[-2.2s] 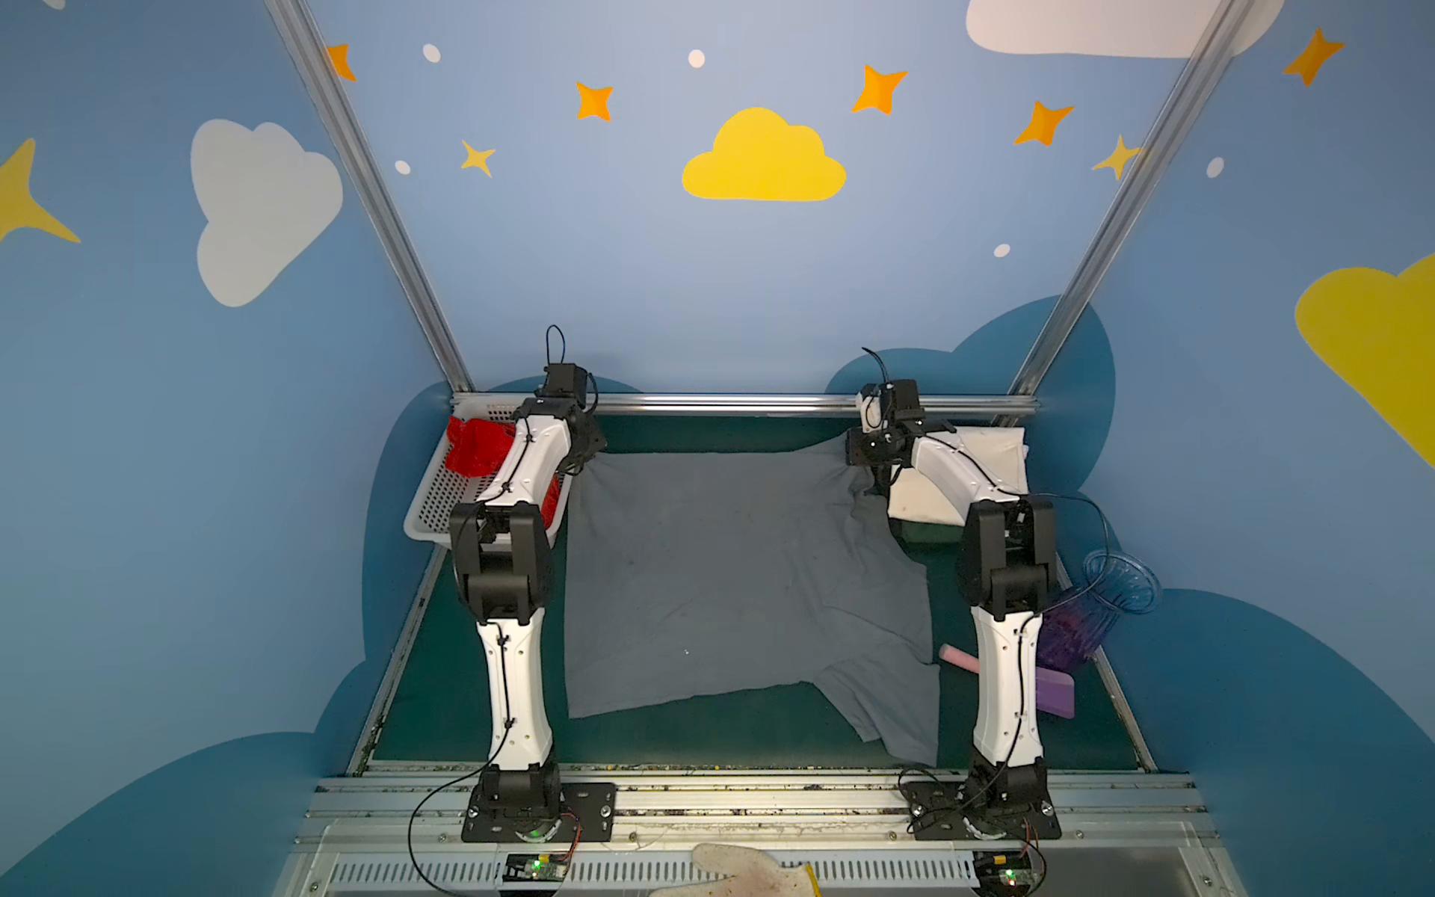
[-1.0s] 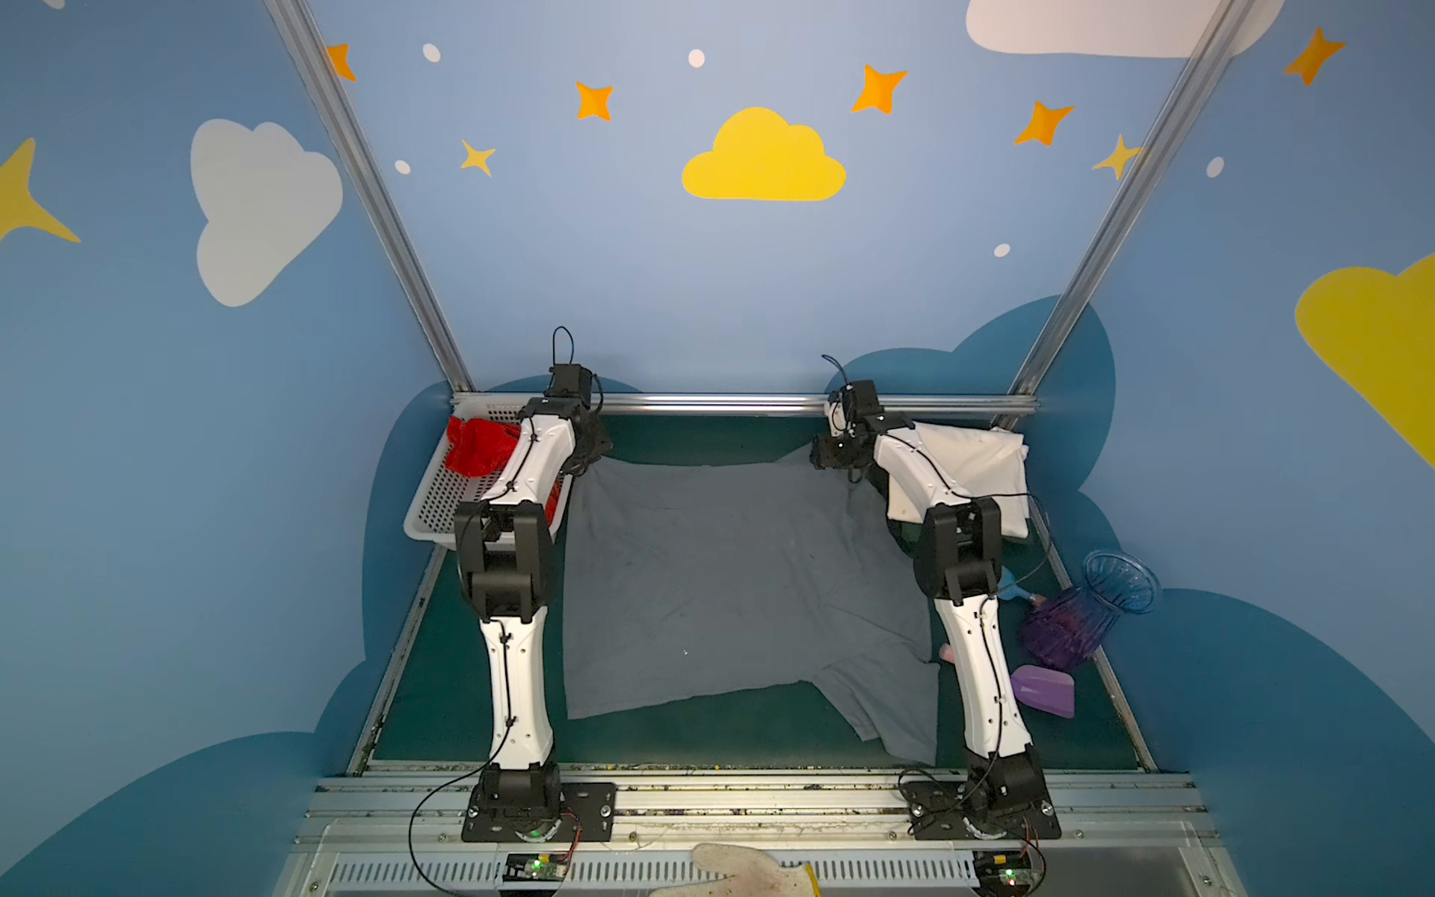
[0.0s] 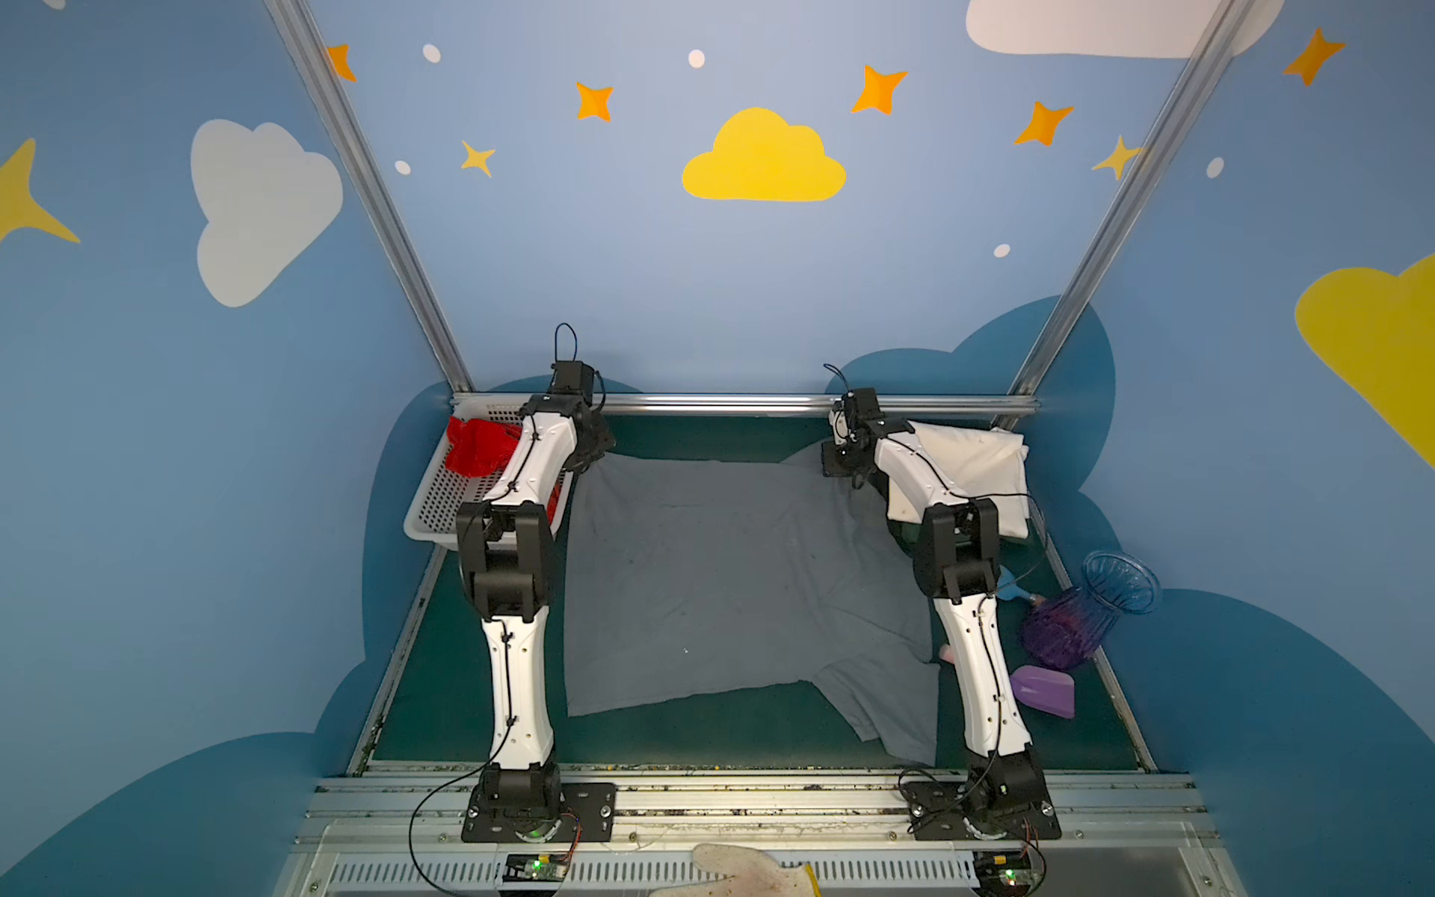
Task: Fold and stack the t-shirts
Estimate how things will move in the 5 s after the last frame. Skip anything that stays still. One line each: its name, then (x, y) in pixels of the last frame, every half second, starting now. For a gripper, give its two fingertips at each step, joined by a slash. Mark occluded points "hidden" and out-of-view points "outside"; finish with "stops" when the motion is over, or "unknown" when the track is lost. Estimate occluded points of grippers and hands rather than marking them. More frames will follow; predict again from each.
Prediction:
left gripper: (608, 449)/(603, 453) (612, 498)/(607, 503) (614, 521)/(610, 526) (614, 536)/(608, 543) (620, 545)/(608, 558) (648, 524)/(632, 542) (692, 506)/(673, 525) (737, 495)/(719, 512) (747, 502)/(735, 514) (761, 537)/(754, 544) (767, 552)/(760, 559)
right gripper: (823, 464)/(825, 473) (836, 464)/(838, 474) (839, 466)/(842, 479) (841, 472)/(843, 488) (841, 486)/(843, 506) (841, 493)/(843, 515) (849, 508)/(851, 531) (862, 524)/(862, 547) (870, 523)/(870, 545) (852, 508)/(853, 528) (786, 489)/(793, 508)

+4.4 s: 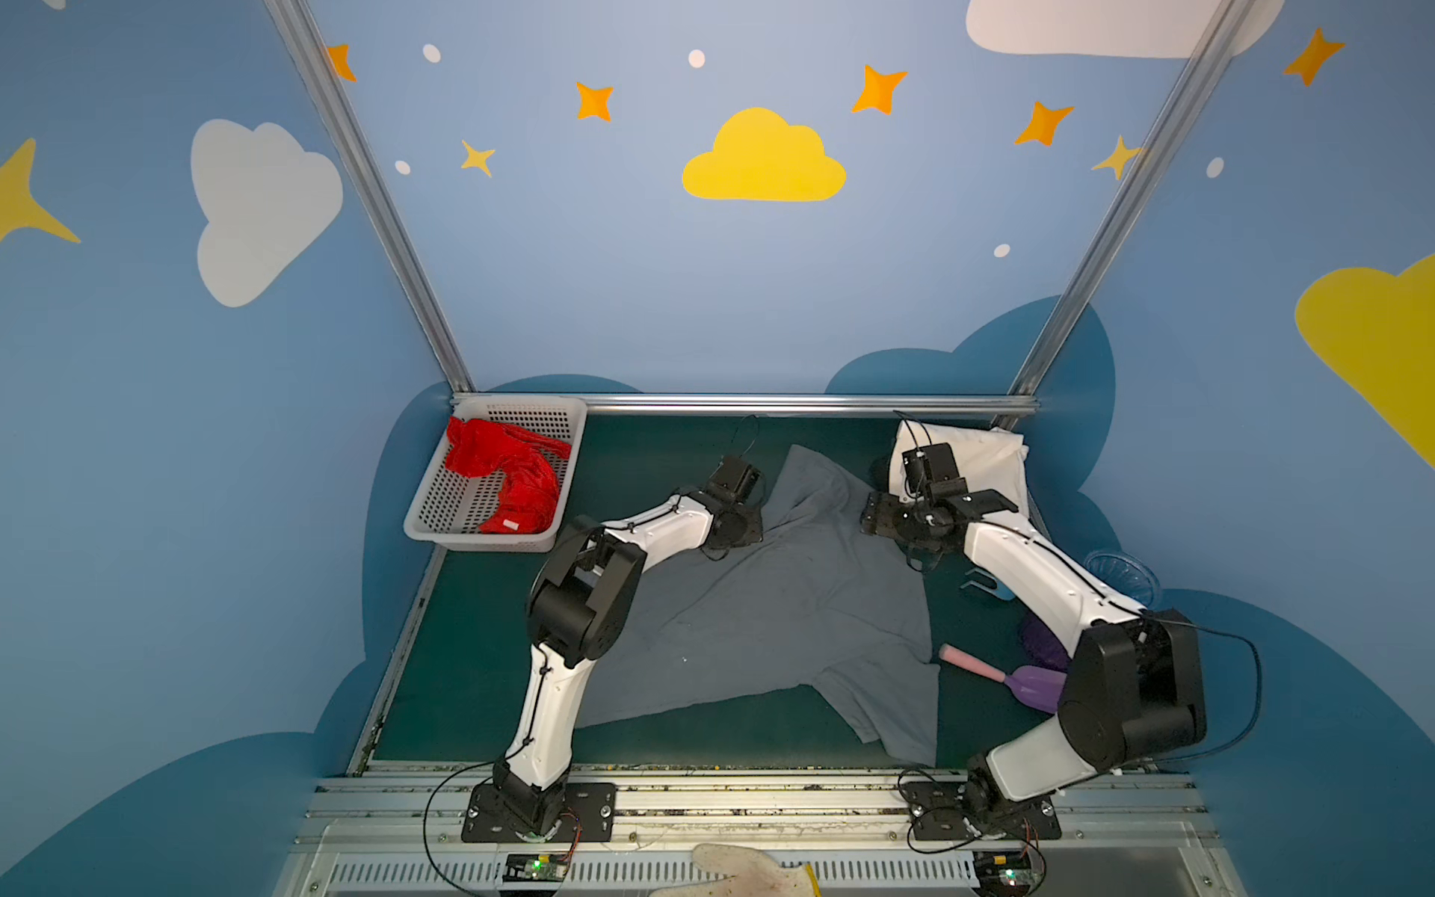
left gripper: (760, 534)/(753, 540) (766, 549)/(759, 556) (769, 558)/(762, 565) (766, 558)/(759, 565) (765, 558)/(758, 565) (733, 536)/(726, 543) (655, 567)/(648, 574) (648, 565)/(641, 571) (640, 561)/(633, 568) stops
right gripper: (865, 511)/(865, 531) (800, 493)/(805, 512) (753, 484)/(765, 500) (773, 484)/(781, 495) (776, 482)/(783, 491) (780, 473)/(787, 480) (800, 460)/(803, 466) (809, 491)/(811, 497) (817, 512)/(819, 519) (827, 521)/(829, 528) (845, 534)/(848, 545)

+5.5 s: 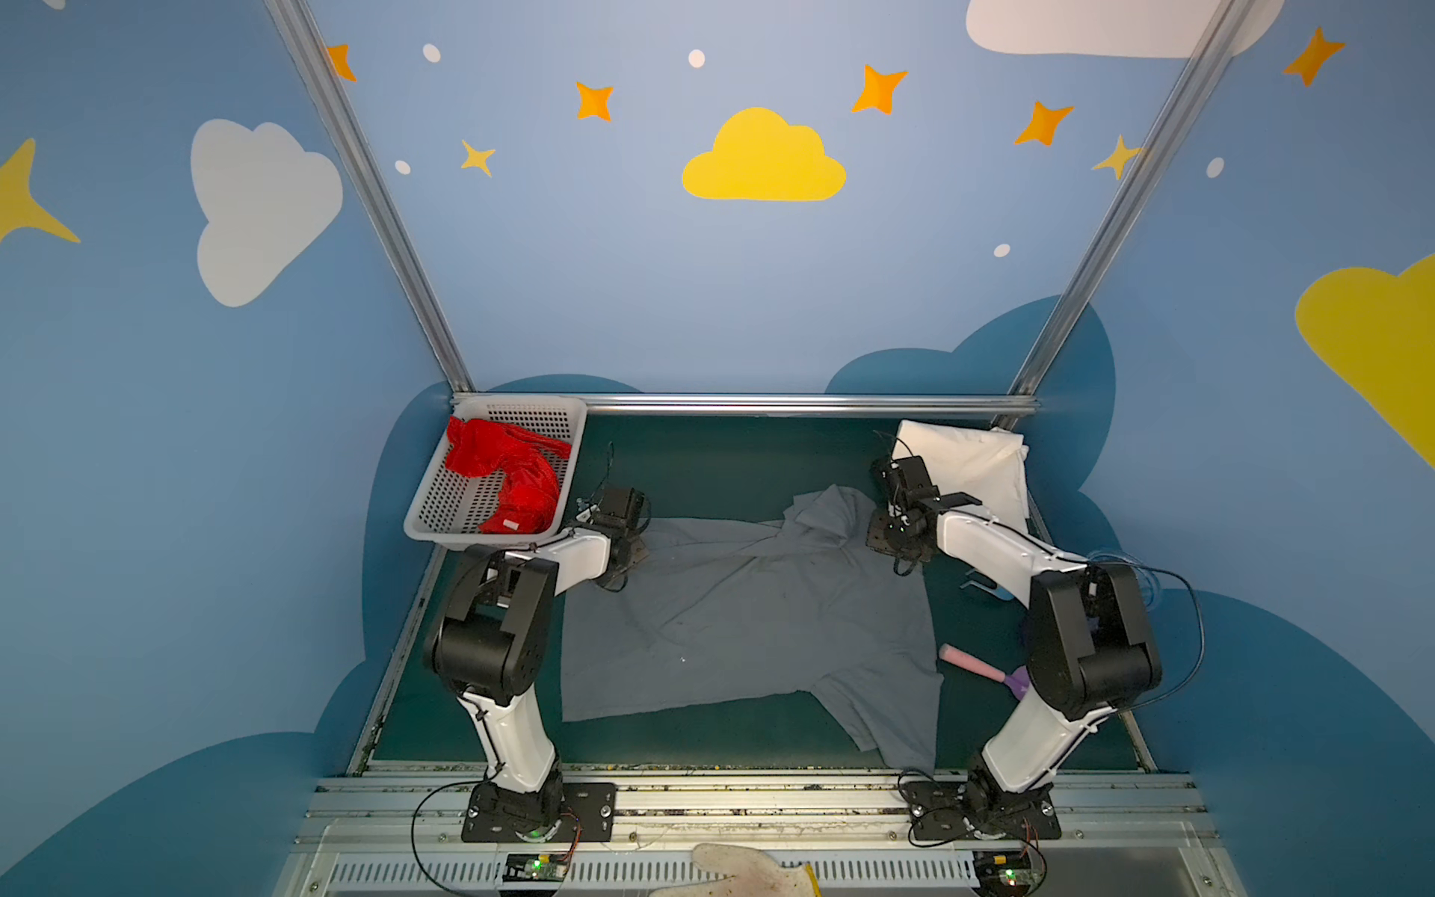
right gripper: (872, 527)/(870, 547) (794, 507)/(798, 525) (776, 510)/(793, 521) (775, 515)/(795, 524) (783, 521)/(798, 526) (800, 518)/(811, 523) (822, 511)/(832, 517) (843, 504)/(852, 510) (845, 502)/(863, 509) (808, 499)/(828, 505) (806, 500)/(819, 505)

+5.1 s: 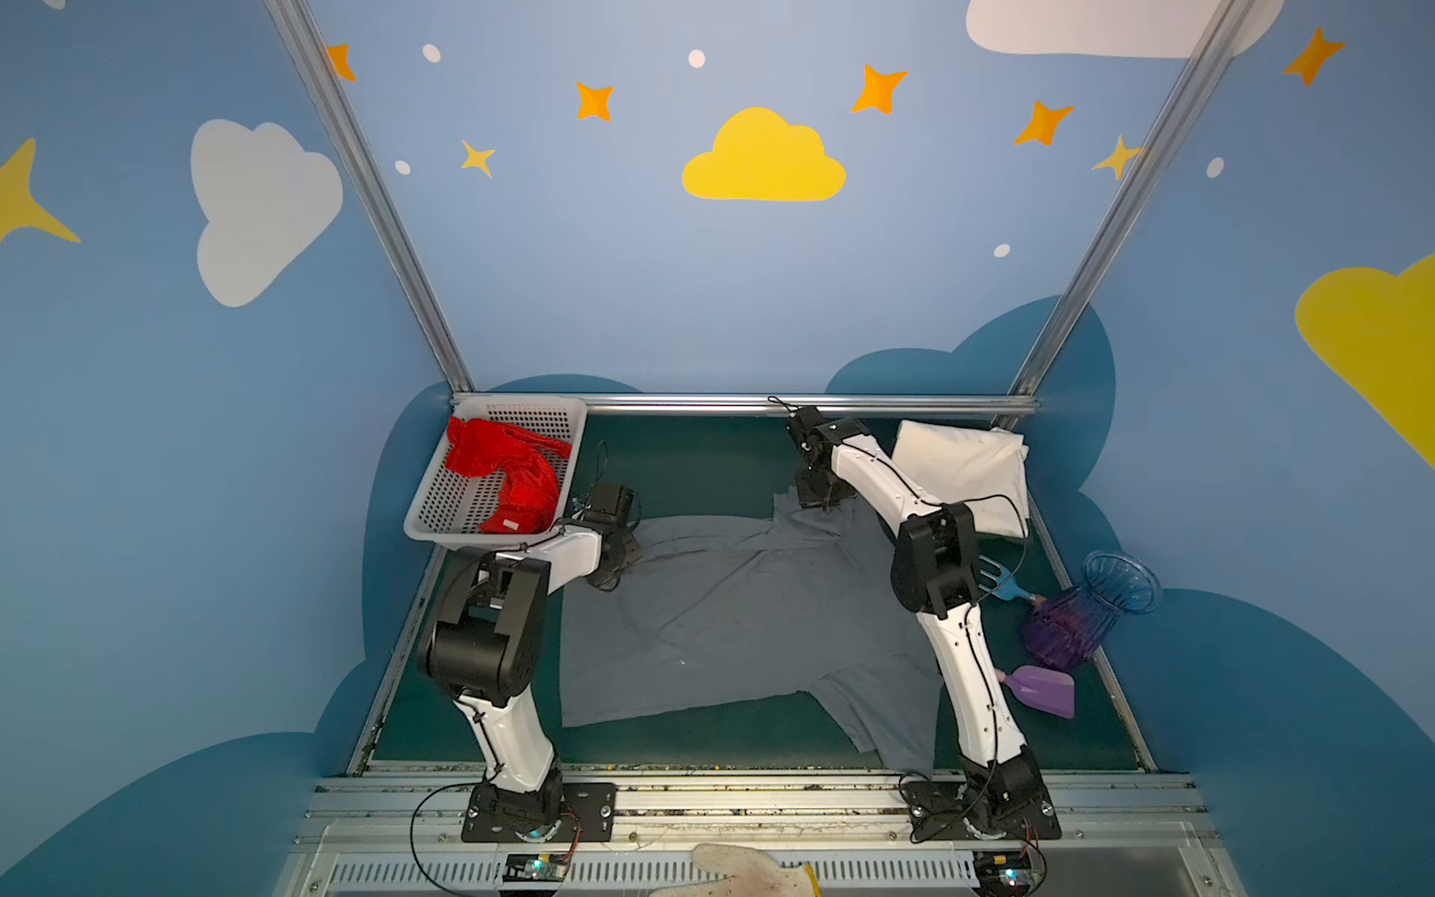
grey t-shirt: (756, 612) (756, 610) (758, 596) (758, 583) (758, 585) (758, 588) (758, 585) (760, 592) stops
left gripper: (635, 554)/(626, 563) (628, 543)/(621, 549) (627, 502)/(620, 509) (623, 469)/(617, 475) (622, 474)/(616, 481) (620, 482)/(613, 489) (628, 464)/(621, 471) (633, 488)/(626, 494) (636, 519)/(628, 526) (641, 538)/(630, 547) (641, 549)/(626, 561)
right gripper: (807, 500)/(818, 505) (821, 475)/(830, 480) (843, 447)/(852, 452) (850, 437)/(857, 444) (857, 447)/(862, 454) (868, 465)/(871, 473) (872, 466)/(874, 475) (874, 475)/(876, 484) (875, 484)/(878, 494) (879, 491)/(881, 505) (871, 491)/(873, 510)

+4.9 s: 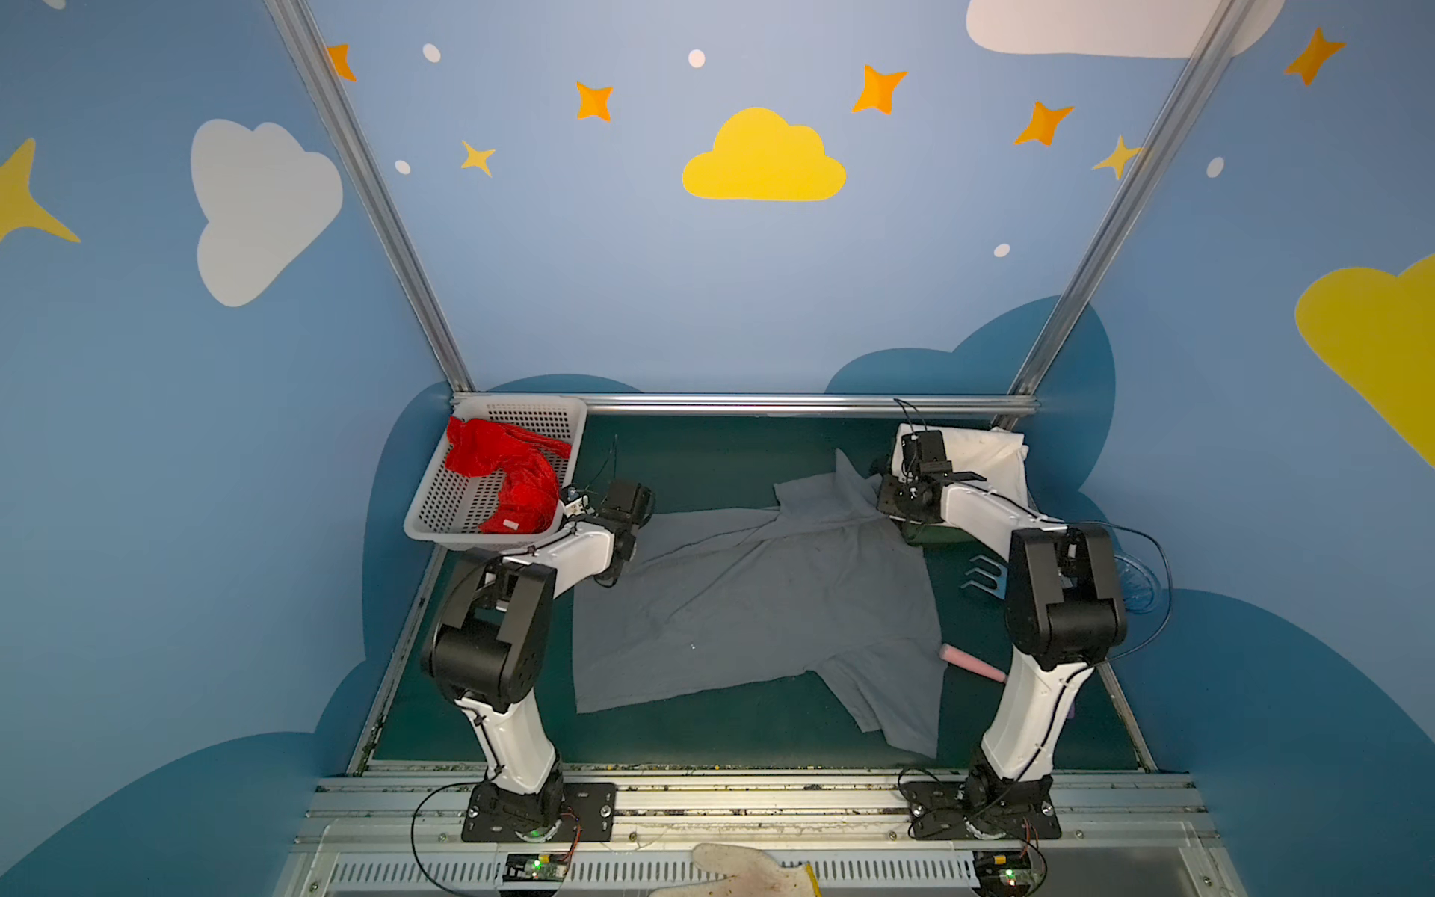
left gripper: (639, 547)/(626, 558) (650, 554)/(630, 572) (652, 572)/(630, 590) stops
right gripper: (881, 496)/(883, 514) (832, 473)/(834, 496) (765, 511)/(787, 520) (767, 513)/(787, 522) (771, 515)/(788, 524) (781, 527)/(795, 535) (797, 561)/(811, 566) (790, 557)/(815, 566) (772, 517)/(795, 525) (793, 510)/(808, 514) (801, 503)/(814, 508)

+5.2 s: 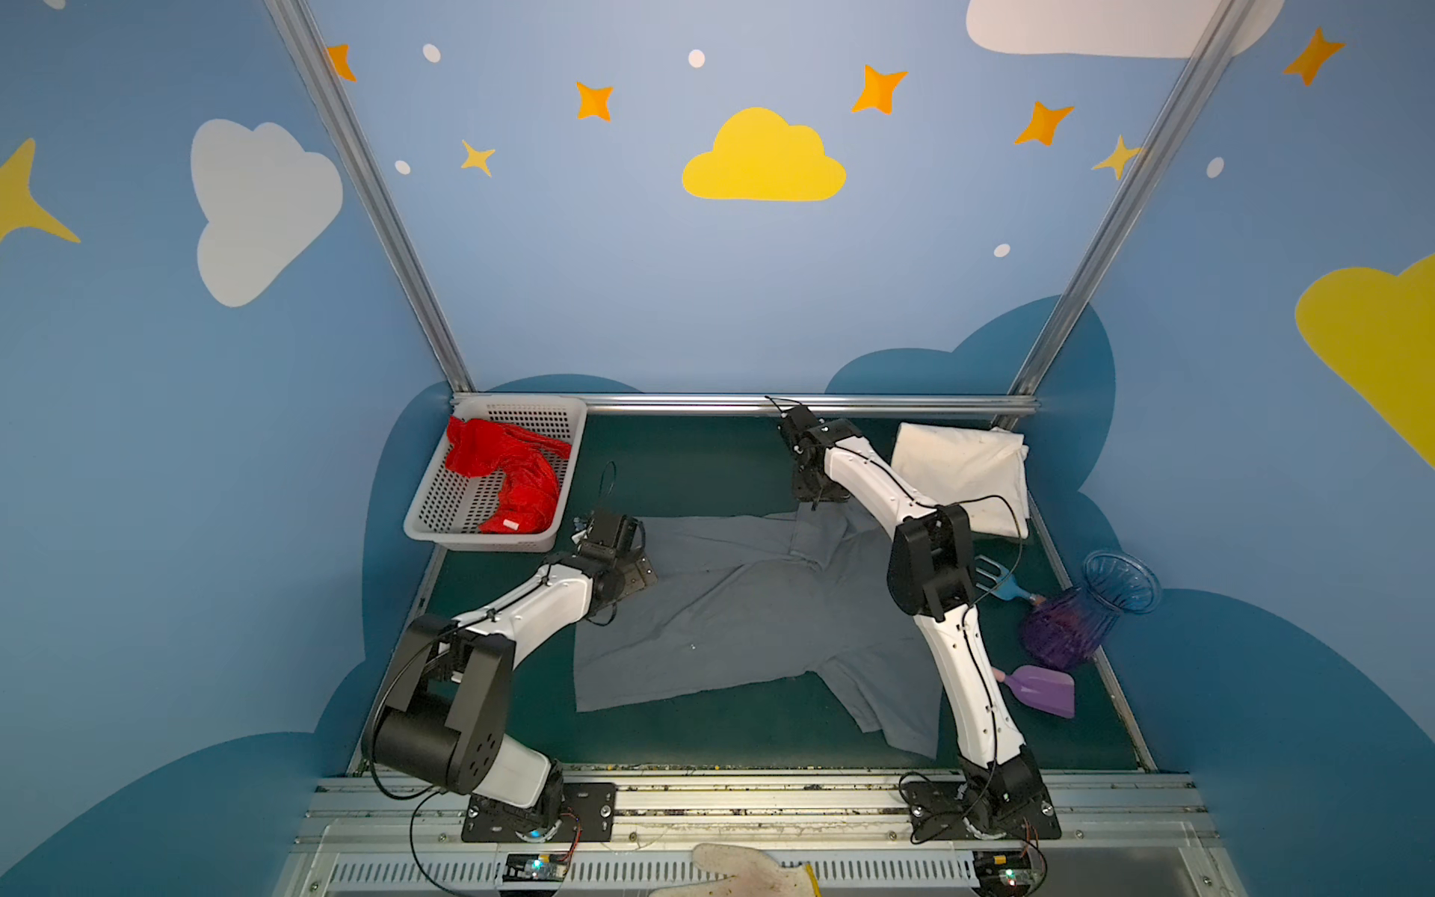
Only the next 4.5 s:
right gripper: (805, 500)/(816, 505) (811, 492)/(823, 496) (812, 492)/(826, 498) (825, 498)/(837, 508) (849, 512)/(852, 531) (874, 540)/(875, 560) (875, 532)/(875, 552) (850, 511)/(853, 530) (831, 529)/(845, 543) (836, 561)/(861, 570)

